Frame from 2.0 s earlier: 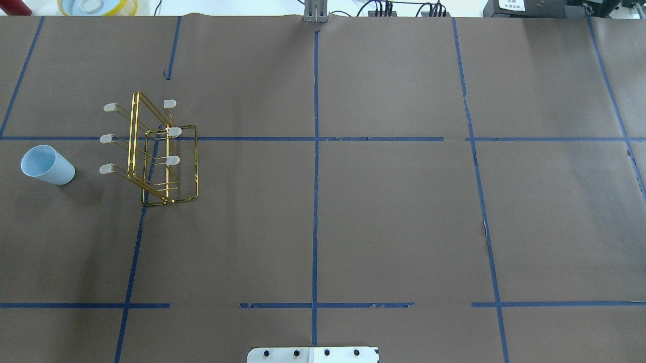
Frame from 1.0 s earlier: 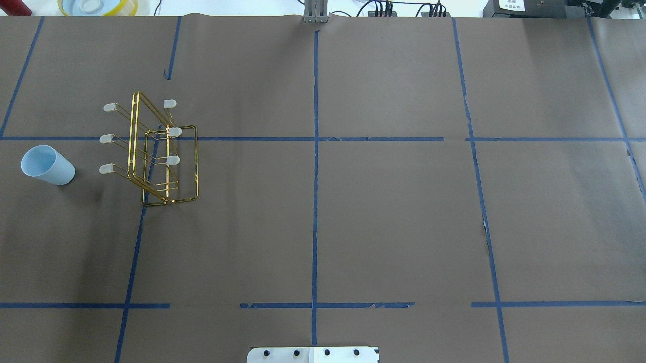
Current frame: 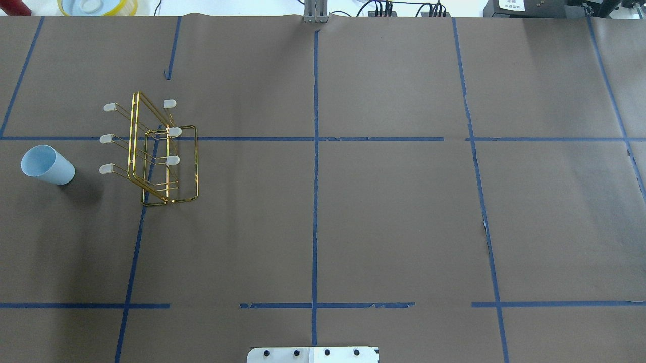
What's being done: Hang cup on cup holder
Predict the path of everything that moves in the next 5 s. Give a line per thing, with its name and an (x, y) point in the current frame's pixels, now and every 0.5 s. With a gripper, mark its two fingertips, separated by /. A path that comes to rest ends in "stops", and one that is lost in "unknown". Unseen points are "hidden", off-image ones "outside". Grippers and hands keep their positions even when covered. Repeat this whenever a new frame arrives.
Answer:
robot's left gripper: outside outside outside outside/(13, 174) outside/(29, 174) (5, 165)/(41, 168) (15, 159)/(49, 162) outside/(36, 160) (3, 159)/(40, 162) (12, 165)/(48, 169) (21, 170)/(57, 174)

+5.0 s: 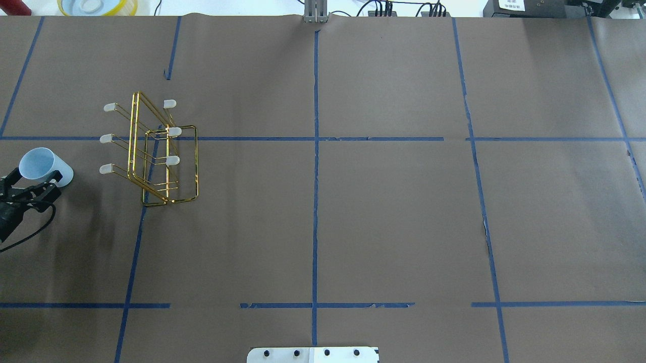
light blue cup: (46, 167) (46, 167) (46, 167) (45, 167) (44, 162) (42, 153) (37, 142) (35, 133) (45, 140) (56, 147) (63, 151)
robot's left gripper: (23, 170)/(59, 174) (33, 170)/(67, 172) (31, 169)/(66, 170) (31, 168)/(65, 169) (38, 163)/(63, 164) (34, 149)/(63, 156) (18, 132)/(53, 144) (10, 122)/(44, 137) (24, 130)/(39, 144) (60, 141)/(57, 153) (72, 146)/(60, 156)

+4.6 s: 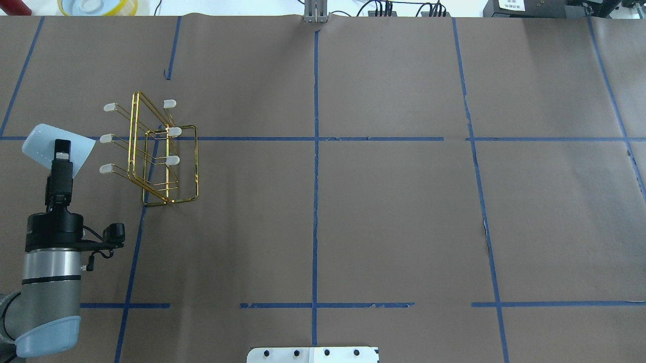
light blue cup: (59, 149) (64, 152) (70, 155) (73, 156) (82, 160) (109, 175) (114, 179) stops
robot's left gripper: (66, 143)/(61, 154) (73, 148)/(60, 157) (79, 151)/(63, 159) (87, 153)/(70, 161) (96, 156)/(78, 163) (100, 158)/(77, 168) (98, 157)/(74, 167) (44, 148)/(31, 163) outside outside outside/(17, 150)

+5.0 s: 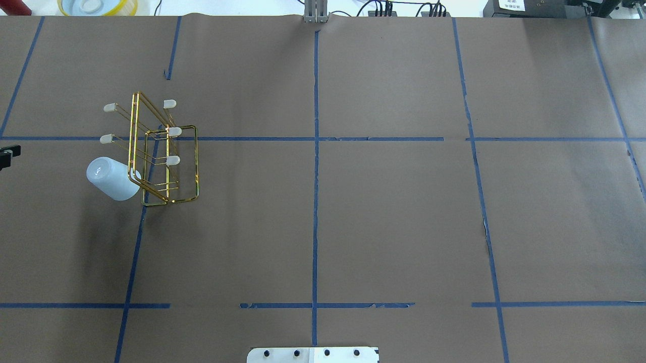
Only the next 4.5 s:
robot's left gripper: outside/(19, 151) outside/(13, 168) outside outside outside outside outside outside outside outside

